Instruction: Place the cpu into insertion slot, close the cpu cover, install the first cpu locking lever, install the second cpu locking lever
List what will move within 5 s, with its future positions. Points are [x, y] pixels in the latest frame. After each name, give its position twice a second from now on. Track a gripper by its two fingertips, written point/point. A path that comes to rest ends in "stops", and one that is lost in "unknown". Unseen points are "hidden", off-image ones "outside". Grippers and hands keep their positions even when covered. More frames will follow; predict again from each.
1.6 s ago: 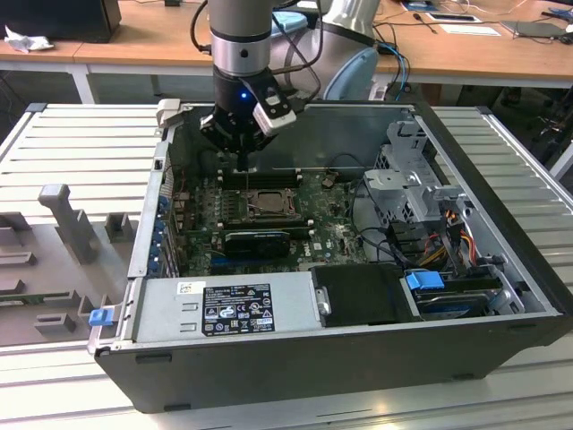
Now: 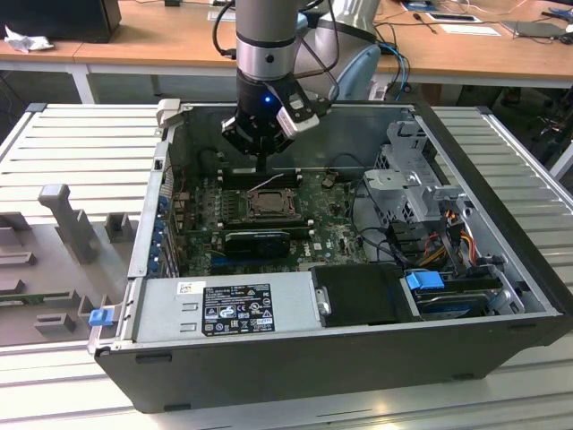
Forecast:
gripper: [261, 172]/[261, 172] [262, 171]/[262, 171] [264, 174]/[263, 174] [266, 176]/[265, 176] [267, 176]/[267, 176] [269, 177]/[269, 177] [272, 176]/[272, 176] [274, 178]/[273, 178] [276, 180]/[275, 181] stops

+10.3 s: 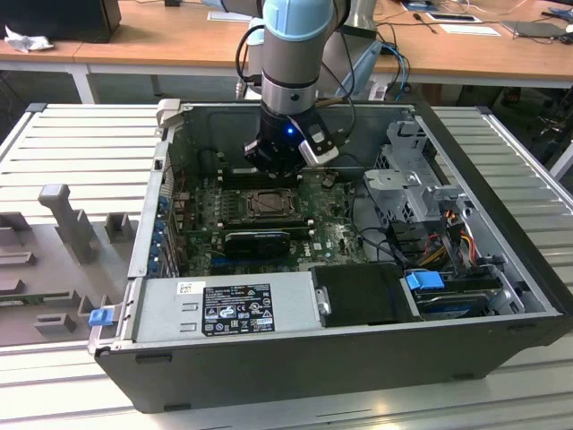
gripper: [279, 187]/[278, 187] [279, 189]/[279, 189] [279, 186]/[279, 186] [280, 186]/[280, 186] [281, 194]/[281, 194] [282, 199]/[282, 199] [282, 197]/[282, 197] [283, 203]/[282, 203] [281, 204]/[281, 204] [278, 207]/[278, 207] [268, 211]/[267, 211]

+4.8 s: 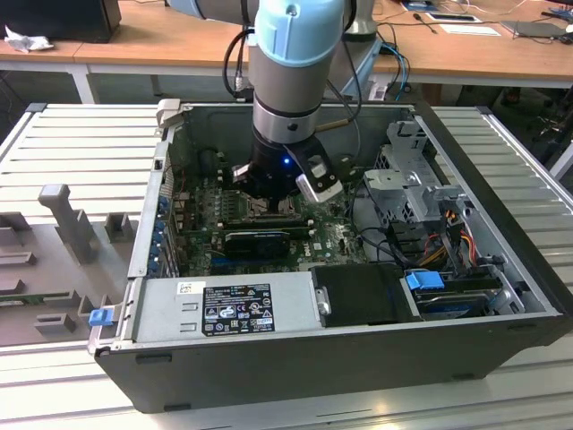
gripper: [272, 210]/[271, 210] [262, 212]/[261, 212] [253, 214]/[252, 214] [250, 219]/[250, 219] [250, 220]/[249, 220] [248, 220]/[248, 220] [247, 220]/[247, 220] [247, 219]/[247, 219] [247, 213]/[247, 213] [247, 210]/[247, 210] [247, 206]/[247, 206]

